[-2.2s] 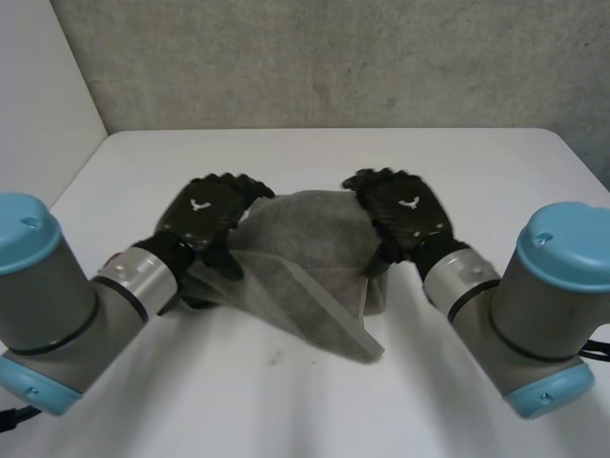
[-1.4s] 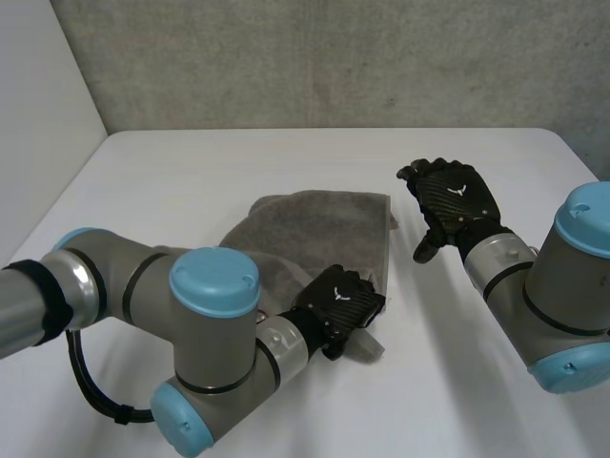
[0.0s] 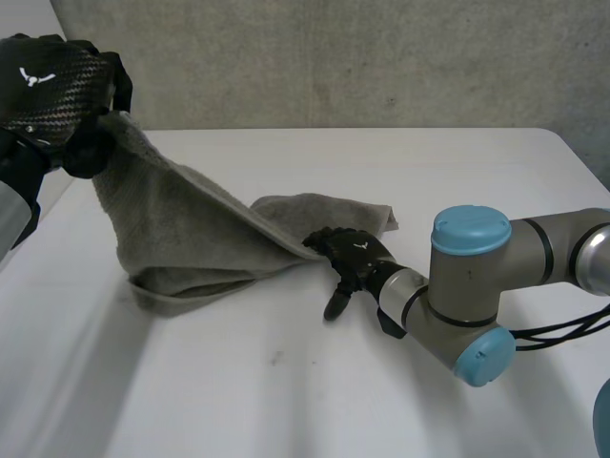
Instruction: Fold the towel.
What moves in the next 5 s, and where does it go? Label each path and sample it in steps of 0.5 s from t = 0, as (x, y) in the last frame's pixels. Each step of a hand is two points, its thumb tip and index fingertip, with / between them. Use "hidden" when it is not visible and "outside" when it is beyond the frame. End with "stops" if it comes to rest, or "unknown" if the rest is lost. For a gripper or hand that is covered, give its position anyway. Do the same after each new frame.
gray towel: (215, 228) (186, 224) (201, 193) (281, 141) (347, 138) (343, 187) (339, 227) (350, 239) (357, 240) stops
left hand: (107, 139)/(121, 111) (65, 111)/(81, 83) (41, 96)/(51, 63) outside (141, 21)/(152, 7) (147, 115)/(161, 103) (153, 186)/(167, 174) (142, 185)/(156, 171) (128, 176)/(141, 161) (129, 179)/(142, 166) (131, 183)/(144, 171)
right hand: (330, 317)/(305, 242) (311, 277)/(293, 239) (360, 169)/(348, 144) outside (513, 15)/(496, 0) (464, 146)/(444, 129) (426, 261)/(393, 211) (449, 290)/(420, 218) (479, 311)/(464, 241) (456, 350)/(437, 298) (443, 319)/(434, 295)

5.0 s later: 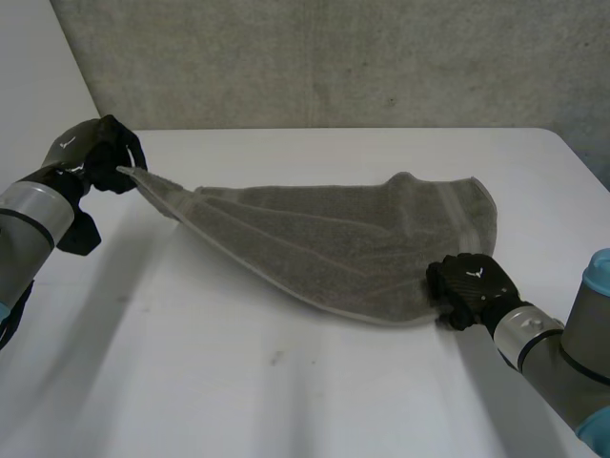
gray towel: (355, 242) (348, 199) (350, 146) (357, 86) (327, 134) (349, 241) (355, 243) (357, 231) (350, 221) (344, 225) (345, 165)
left hand: (131, 183)/(144, 171) (106, 140)/(123, 122) outside outside (127, 118)/(139, 105) (155, 214)/(167, 201) (156, 216)/(168, 204) (154, 223)/(164, 209) (120, 185)/(132, 168) (101, 132)/(112, 111) (122, 95)/(130, 77)
right hand: (443, 319)/(434, 295) (534, 173)/(521, 151) outside outside (485, 158)/(453, 123) (488, 295)/(444, 237) (517, 327)/(489, 260) (555, 289)/(538, 248) (579, 267)/(567, 240) outside (571, 90)/(553, 69)

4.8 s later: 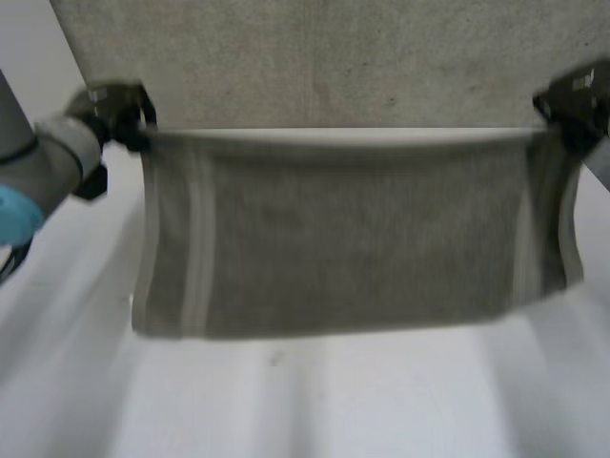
gray towel: (353, 235) (334, 59) (324, 227) (346, 260) (356, 281) (348, 274) (346, 273) (351, 276) (359, 282) (364, 288) (362, 289)
left hand: (145, 145)/(152, 127) (89, 19)/(95, 3) (140, 228)/(147, 212) (104, 227)/(112, 207) (155, 249)/(161, 223) (166, 248)/(168, 185) (171, 260)/(174, 185) (173, 268)/(177, 190) (174, 271)/(178, 191) (177, 274)/(182, 193) (199, 284)/(210, 200)
right hand: (569, 143)/(545, 115) (575, 10)/(564, 0) (515, 243)/(491, 218) (591, 217)/(574, 194) (521, 234)/(495, 203) (517, 219)/(484, 159) (536, 274)/(498, 212) (483, 309)/(447, 256) (379, 320)/(349, 276) (328, 326)/(299, 283) (461, 316)/(417, 249)

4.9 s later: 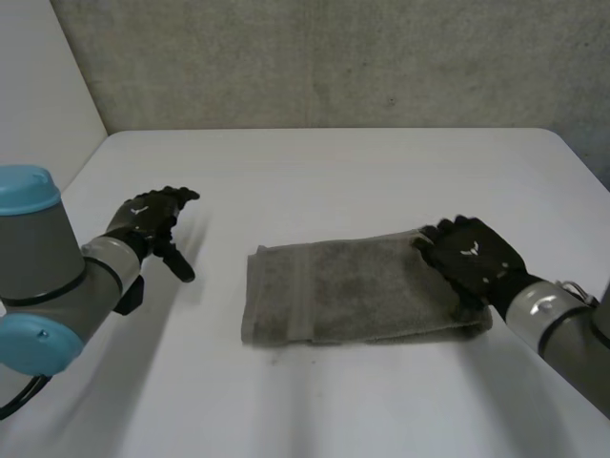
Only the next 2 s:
gray towel: (362, 289) (362, 289) (398, 293) (371, 295) (358, 305)
left hand: (190, 279)/(197, 196) (238, 304)/(259, 218) (240, 315)/(265, 228) (239, 295)/(264, 206) (251, 280)/(276, 193)
right hand: (459, 314)/(416, 243) (465, 323)/(425, 274) (510, 308)/(487, 272) (369, 305)/(348, 279) (377, 310)/(330, 237)

